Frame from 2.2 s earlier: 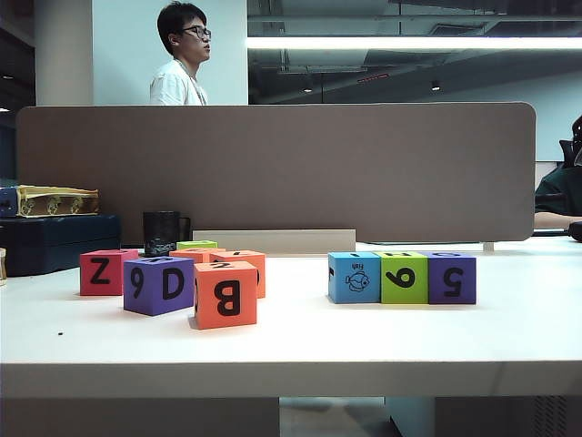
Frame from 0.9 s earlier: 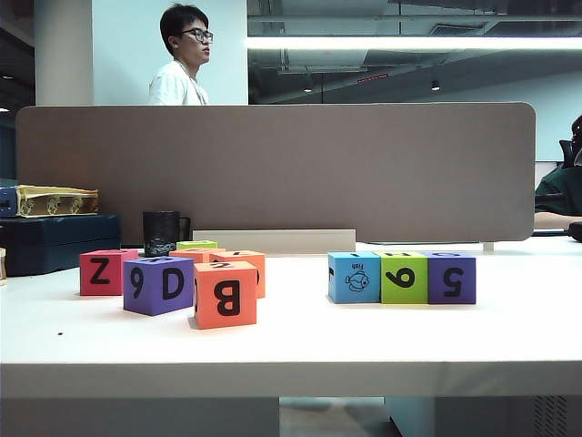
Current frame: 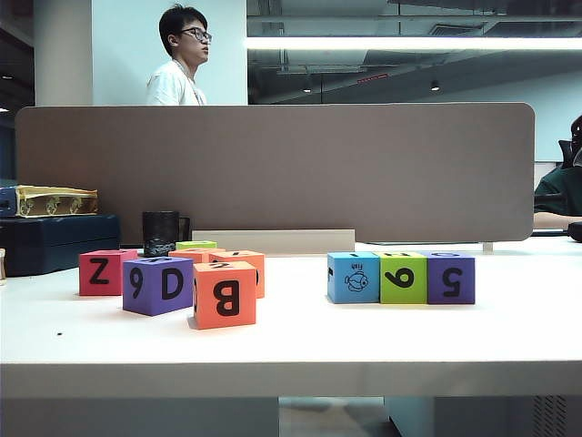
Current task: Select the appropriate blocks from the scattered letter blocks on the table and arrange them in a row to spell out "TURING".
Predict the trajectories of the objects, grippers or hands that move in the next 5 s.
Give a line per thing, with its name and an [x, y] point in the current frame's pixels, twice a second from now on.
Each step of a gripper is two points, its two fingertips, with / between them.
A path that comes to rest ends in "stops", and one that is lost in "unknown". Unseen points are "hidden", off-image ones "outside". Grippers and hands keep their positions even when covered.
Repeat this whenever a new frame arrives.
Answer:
robot's left gripper: outside outside outside outside outside [51, 17]/[52, 17] [160, 53]/[160, 52] [183, 111]/[183, 111] [227, 159]/[228, 159] [220, 215]/[248, 217] [214, 237]/[253, 249]

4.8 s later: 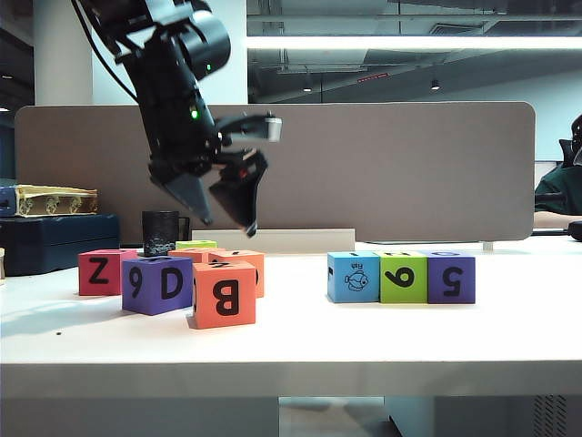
orange block with Q, D and I: [237, 275] [237, 275] [245, 248] [206, 200] [150, 215] [156, 260] stops
orange block with F and I: [196, 271] [196, 271] [196, 271] [196, 271] [196, 271] [196, 271] [197, 271] [209, 262] [252, 231] [274, 250] [286, 261]
robot's left gripper: [213, 224]/[252, 235] [224, 257]/[261, 268] [234, 260]/[258, 268] [189, 185]/[215, 199] [104, 195]/[147, 206] [183, 215]/[227, 206] [167, 247]/[212, 245] [192, 275]/[219, 273] [239, 226]/[284, 219] [212, 177]/[260, 160] [195, 204]/[256, 179]

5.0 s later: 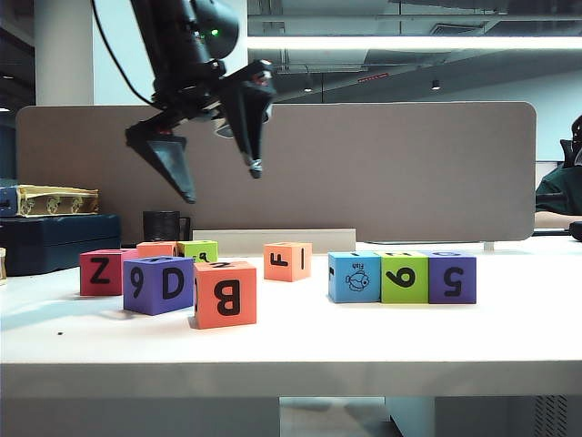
orange block with B, C and 8: [225, 295] [225, 295] [225, 295] [217, 286] [203, 257] [187, 180] [88, 240] [71, 258] stops
purple block with 9 and D: [158, 286] [158, 286] [158, 286] [153, 284] [146, 281] [146, 283] [146, 283] [146, 283] [146, 283] [144, 282] [240, 274]
robot's left gripper: [198, 204]/[259, 179] [197, 251]/[237, 255] [220, 251]/[255, 253] [219, 290]/[237, 295] [201, 237]/[216, 249] [171, 172]/[193, 180] [66, 179]/[122, 189] [106, 214]/[164, 203] [110, 276]/[167, 276] [123, 279]/[163, 279] [223, 273]/[258, 263]

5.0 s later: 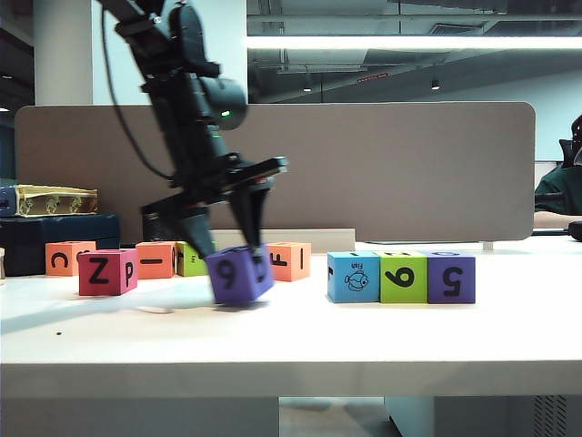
purple block with 9 and D: [239, 274] [264, 267] [266, 272] [272, 278] stops
red block with Z and P: [108, 272] [108, 272] [108, 272] [108, 272] [108, 272] [108, 272] [108, 272] [108, 272] [112, 272] [138, 275] [177, 267]
robot's left gripper: [219, 273]/[254, 263] [249, 265]/[286, 257] [245, 267]/[298, 254] [242, 260]/[295, 249] [213, 177]/[259, 179] [84, 200]/[147, 202] [81, 251]/[144, 254] [78, 266]/[134, 272] [98, 270]/[135, 272] [129, 271]/[158, 275] [177, 272]/[194, 276]

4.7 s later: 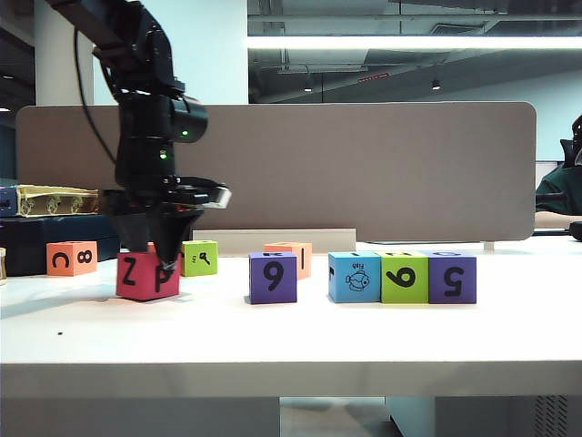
red block with Z and P: [148, 276] [194, 262] [221, 256] [230, 259] [226, 273] [224, 281] [227, 282] stops
robot's left gripper: [146, 271]/[170, 276] [195, 269]/[208, 272] [219, 254]/[229, 255] [235, 254]/[243, 255] [231, 274]/[235, 276] [232, 280]/[238, 285] [234, 251]/[249, 256] [240, 212]/[267, 217] [224, 165]/[261, 180] [198, 189]/[236, 199] [190, 238]/[222, 249]

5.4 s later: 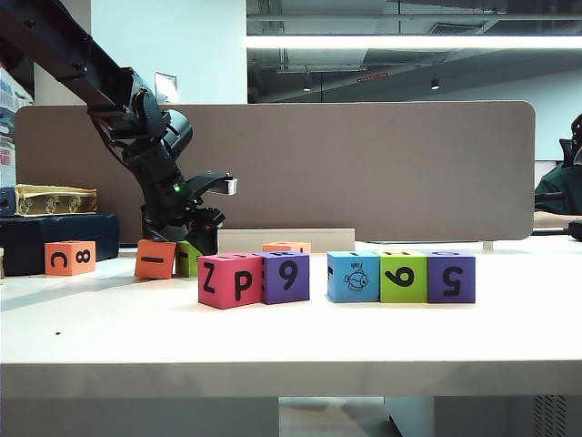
green block with L: [194, 259] [202, 226] [200, 194] [192, 160] [159, 60] [124, 1] [111, 41] [113, 122] [108, 218] [122, 267] [141, 276]
robot's left gripper: [195, 256]/[216, 263] [201, 231]/[221, 235] [175, 202]/[203, 197] [182, 174]/[212, 165] [149, 65]/[181, 56] outside [94, 42]/[129, 43] [99, 136]/[134, 137] [91, 225]/[130, 224] [105, 286]/[146, 281] [131, 288]/[181, 282]

